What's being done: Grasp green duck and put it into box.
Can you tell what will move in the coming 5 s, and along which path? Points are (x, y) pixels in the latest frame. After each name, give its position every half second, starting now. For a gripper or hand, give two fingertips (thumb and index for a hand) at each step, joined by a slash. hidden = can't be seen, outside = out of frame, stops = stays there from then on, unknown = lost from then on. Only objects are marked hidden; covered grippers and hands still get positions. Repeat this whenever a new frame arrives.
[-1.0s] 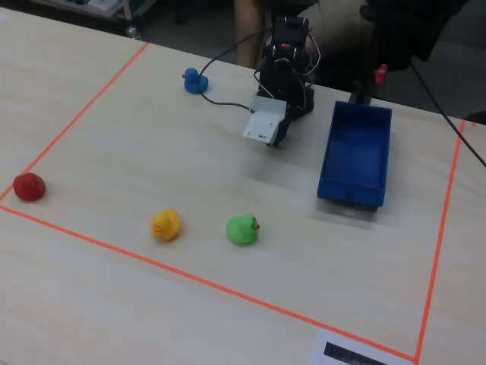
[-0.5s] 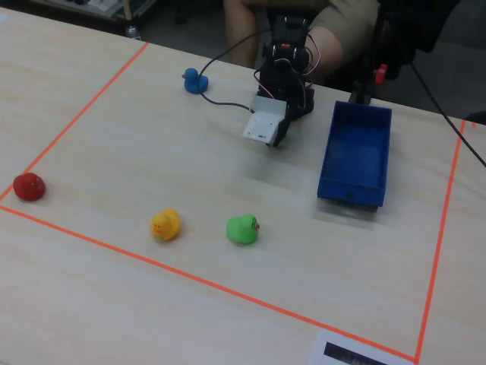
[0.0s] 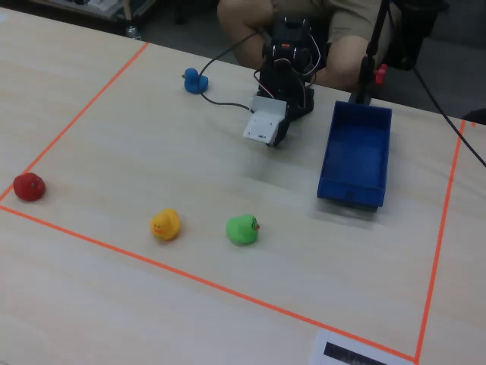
green rubber duck: (243, 230) (243, 230) (243, 230) (243, 230) (243, 230) (243, 230) (243, 230) (245, 231) (245, 237) (236, 224) (279, 184)
gripper: (270, 147)/(271, 147) (270, 147)/(271, 147) (270, 147)/(271, 147) (271, 147)/(271, 148) (249, 156)/(266, 162) (218, 173)/(238, 179) (232, 208)/(250, 213) (239, 221)/(257, 226) (244, 231)/(259, 235) (243, 227)/(247, 229) (279, 141)/(284, 141)

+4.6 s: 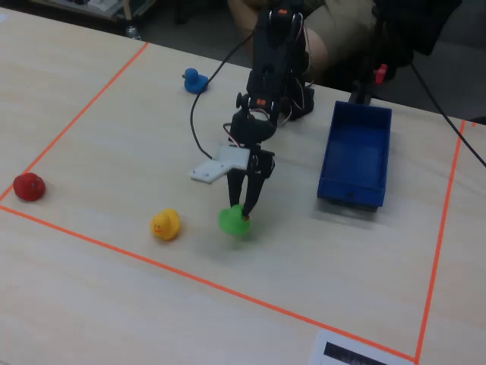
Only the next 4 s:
green rubber duck: (234, 221) (291, 175) (348, 129) (362, 129) (361, 146) (361, 154) stops
human hand on the right: outside outside outside outside outside (343, 37)/(344, 50) (336, 63)/(327, 81) outside outside
gripper: (237, 218)/(242, 220) (301, 134)/(307, 134) (350, 125)/(356, 126) (368, 124)/(374, 124) (365, 132)/(386, 132) (303, 130)/(304, 130) (257, 135)/(258, 135) (261, 154)/(261, 154) (268, 147)/(270, 148)

